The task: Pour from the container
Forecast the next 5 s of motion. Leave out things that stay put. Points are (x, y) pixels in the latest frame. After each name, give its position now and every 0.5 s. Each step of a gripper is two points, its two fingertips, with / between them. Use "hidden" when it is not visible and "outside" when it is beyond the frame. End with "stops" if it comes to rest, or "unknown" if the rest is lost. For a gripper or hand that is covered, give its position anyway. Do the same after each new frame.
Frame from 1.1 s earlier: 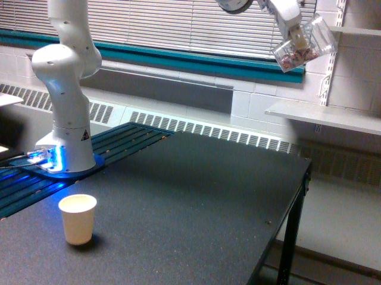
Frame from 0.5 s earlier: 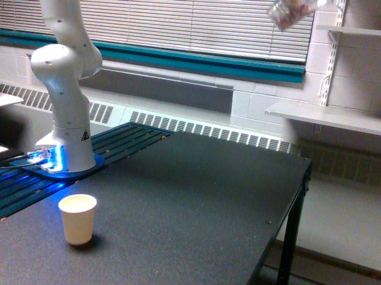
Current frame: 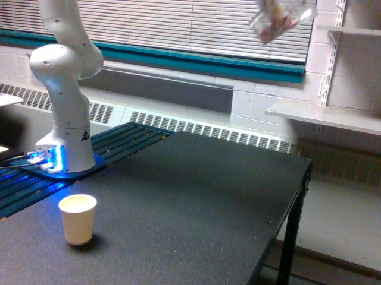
clear plastic container: (282, 15) (247, 37) (193, 53) (141, 69) (113, 83) (90, 90) (76, 98) (65, 108) (50, 115) (35, 123) (32, 129)
pink wrapped candy: (288, 23) (252, 48) (196, 66) (143, 83) (115, 97) (90, 105) (74, 111) (63, 120) (48, 127) (33, 134) (30, 140)
pink wrapped candy: (279, 25) (243, 49) (189, 65) (136, 81) (108, 94) (85, 101) (69, 108) (57, 117) (42, 124) (26, 130) (23, 137)
pink wrapped candy: (273, 29) (237, 53) (183, 69) (130, 82) (102, 93) (78, 99) (63, 105) (52, 114) (36, 120) (21, 127) (18, 134)
pink wrapped candy: (268, 33) (231, 58) (176, 73) (124, 87) (95, 98) (71, 104) (56, 110) (45, 118) (29, 124) (13, 130) (10, 136)
pink wrapped candy: (264, 36) (227, 60) (171, 75) (118, 88) (88, 98) (65, 104) (50, 109) (38, 116) (22, 122) (6, 128) (3, 134)
gripper: (281, 18)/(281, 19) (244, 45)/(245, 46) (193, 62)/(194, 63) (140, 78)/(141, 79) (113, 90)/(115, 91) (90, 96)/(92, 97) (75, 102)/(77, 103) (66, 112)/(68, 113) (51, 123)/(53, 124) (31, 125)/(34, 127) (32, 132)/(34, 133)

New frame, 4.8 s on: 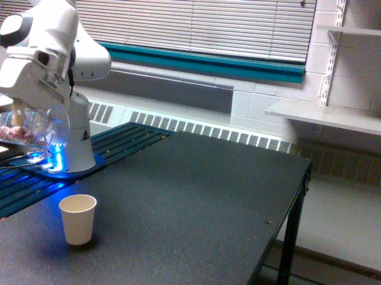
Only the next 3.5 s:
clear plastic container: (33, 127) (30, 133) (28, 135) (29, 134) (31, 135) (34, 135) (38, 134) (43, 134)
white paper cup: (78, 219) (78, 219) (78, 219) (78, 219) (78, 219) (88, 222) (103, 227) (107, 229)
pink wrapped candy: (30, 138) (29, 144) (27, 146) (29, 146) (38, 146) (91, 188) (173, 257) hidden
pink wrapped candy: (24, 135) (22, 140) (20, 142) (21, 141) (28, 143) (62, 190) (113, 265) hidden
pink wrapped candy: (19, 132) (17, 136) (15, 138) (16, 137) (19, 140) (44, 168) (84, 212) (99, 239)
pink wrapped candy: (11, 134) (9, 138) (8, 140) (9, 138) (12, 138) (35, 151) (70, 172) (72, 227)
pink wrapped candy: (4, 132) (3, 136) (2, 138) (3, 137) (4, 137) (14, 140) (31, 143) (50, 147)
gripper: (30, 129)/(33, 130) (32, 135)/(34, 137) (25, 136)/(26, 137) (27, 134)/(28, 135) (32, 135)/(33, 136) (33, 136)/(34, 137) (38, 134)/(39, 136) (44, 133)/(45, 134)

